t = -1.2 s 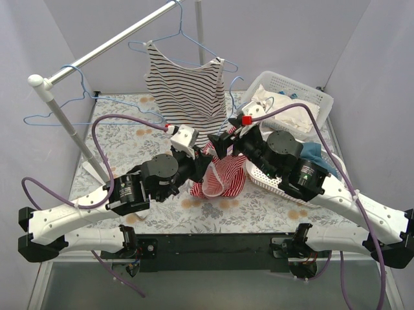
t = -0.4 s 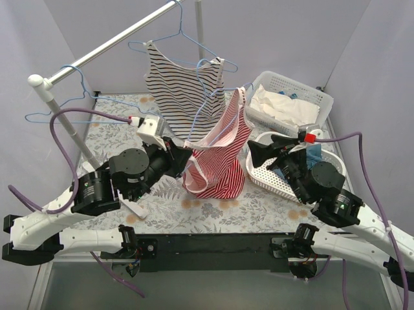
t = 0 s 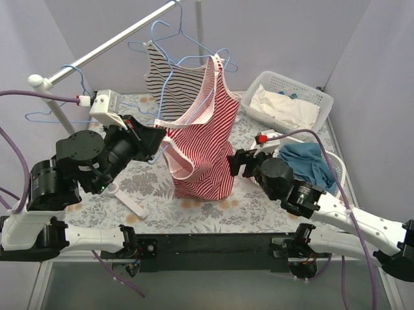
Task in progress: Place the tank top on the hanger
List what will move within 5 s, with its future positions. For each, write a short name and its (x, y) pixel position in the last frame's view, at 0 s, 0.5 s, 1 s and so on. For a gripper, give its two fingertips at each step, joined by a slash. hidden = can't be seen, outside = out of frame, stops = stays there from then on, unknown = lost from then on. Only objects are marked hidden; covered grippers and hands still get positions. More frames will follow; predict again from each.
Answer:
red and white striped tank top: (202, 139) (189, 153) (189, 149) (183, 132) (176, 123) (173, 114) (170, 110) (168, 111) stops
light blue wire hanger: (186, 94) (171, 94) (171, 90) (167, 71) (163, 63) (164, 54) (160, 49) (156, 49) (155, 50) (154, 50) (157, 55)
robot's left gripper: (164, 129)/(166, 129) (155, 135)/(157, 134) (169, 126)/(172, 125) (176, 111)/(178, 111) (170, 103)/(172, 102) (177, 95)/(179, 94) (173, 82)/(176, 81) (168, 81)/(170, 80) (166, 81)/(168, 80) (164, 82)/(166, 81) (166, 87)/(168, 86)
robot's right gripper: (229, 155)/(249, 151) (212, 159)/(229, 156) (182, 147)/(196, 143) (161, 150)/(172, 144) (177, 162)/(191, 157) (194, 168)/(209, 161) (202, 174)/(217, 167) (205, 174)/(220, 167) (207, 175)/(222, 167) stops

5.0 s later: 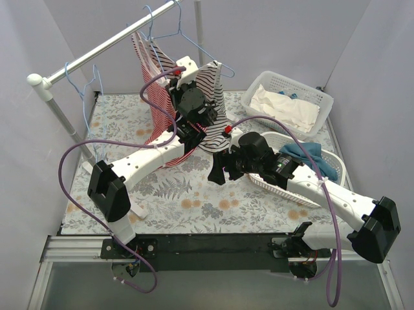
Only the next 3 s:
robot's left gripper: (166, 86)/(168, 85) (166, 89)/(168, 88) (160, 91)/(172, 85) (161, 90)/(188, 79) (169, 79)/(199, 72) (214, 94)/(244, 102) (210, 170)/(233, 176)
robot's right gripper: (208, 178)/(223, 170) (208, 178)/(223, 169) (208, 178)/(223, 169) (211, 176)/(227, 168) (220, 169)/(238, 162) (242, 163)/(261, 158) (257, 168)/(276, 166)

